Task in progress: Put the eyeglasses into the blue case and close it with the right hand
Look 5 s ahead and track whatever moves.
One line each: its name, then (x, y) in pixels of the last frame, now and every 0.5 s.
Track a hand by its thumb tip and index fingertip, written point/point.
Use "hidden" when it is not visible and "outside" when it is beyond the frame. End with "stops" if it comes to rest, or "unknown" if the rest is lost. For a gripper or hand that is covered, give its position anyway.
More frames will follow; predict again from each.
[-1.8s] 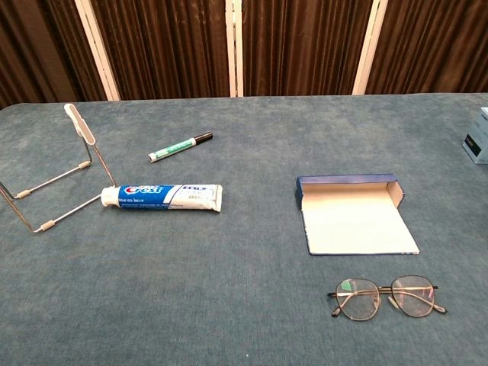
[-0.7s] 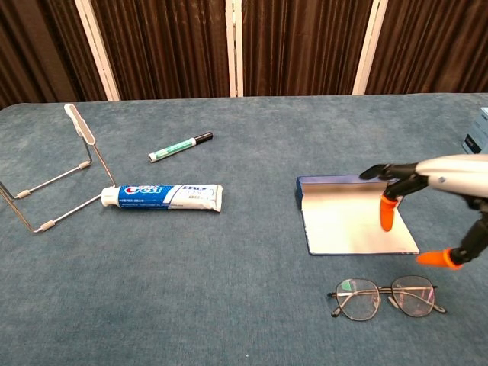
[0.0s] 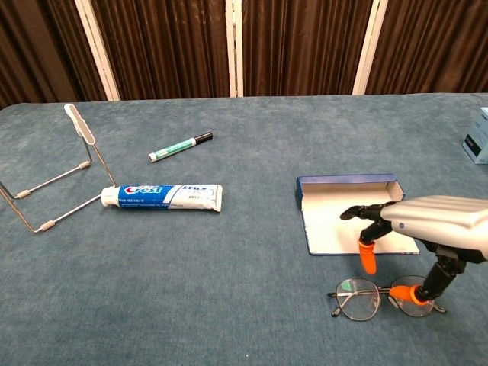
wire-frame eyeglasses: (387, 298) (387, 298) (388, 300) (381, 280) (363, 227) (345, 200) (341, 199) (342, 196) stops
right robot hand: (390, 291)/(371, 273) (387, 299)/(370, 283) (382, 298)/(377, 290) (378, 279)/(377, 272) (362, 224)/(362, 220) (344, 197)/(344, 192) (339, 195)/(338, 190) (341, 194)/(328, 169) (334, 197)/(301, 136) (307, 193)/(275, 127) (289, 192)/(262, 131)

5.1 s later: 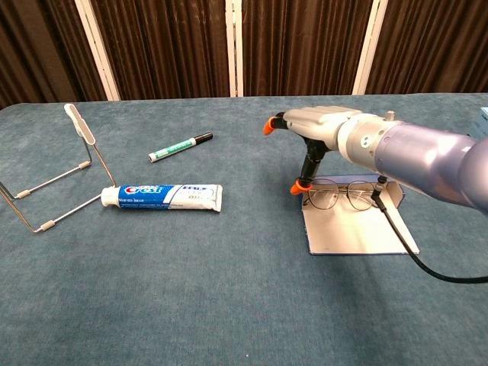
wire-frame eyeglasses: (342, 195) (347, 204) (347, 204) (345, 198) (342, 194) (342, 194) (342, 194) (342, 194) (342, 194) (342, 194) (338, 191)
blue glasses case: (355, 214) (355, 214) (355, 214) (353, 213) (352, 212) (352, 212) (352, 212) (352, 212) (352, 212) (352, 212) (347, 207)
right robot hand: (292, 192)/(265, 133) (308, 189)/(281, 132) (331, 201)/(291, 139) (332, 198)/(297, 137) (337, 190)/(307, 129) (345, 209)/(300, 144) (379, 240)/(333, 191) (368, 245)/(336, 213) (367, 251)/(337, 222) (365, 254)/(336, 226) (362, 247)/(334, 223)

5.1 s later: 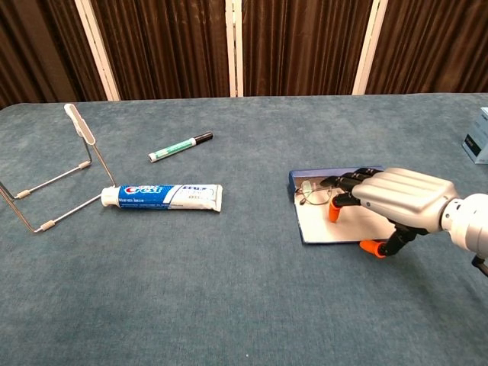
wire-frame eyeglasses: (336, 190) (330, 179) (325, 168) (324, 167) (334, 194) (330, 215) (320, 222) hidden hidden hidden hidden
blue glasses case: (345, 205) (338, 190) (331, 173) (330, 171) (343, 197) (337, 216) (323, 221) (319, 222) (319, 222) (321, 223) (324, 224)
right robot hand: (361, 244)/(333, 221) (351, 220)/(327, 200) (341, 188)/(324, 170) (343, 186)/(334, 175) (366, 201)/(360, 191) (368, 205)/(360, 198) (345, 206)/(323, 184) (345, 219)/(279, 154) (349, 233)/(278, 170) (339, 243)/(280, 199) (341, 239)/(293, 200)

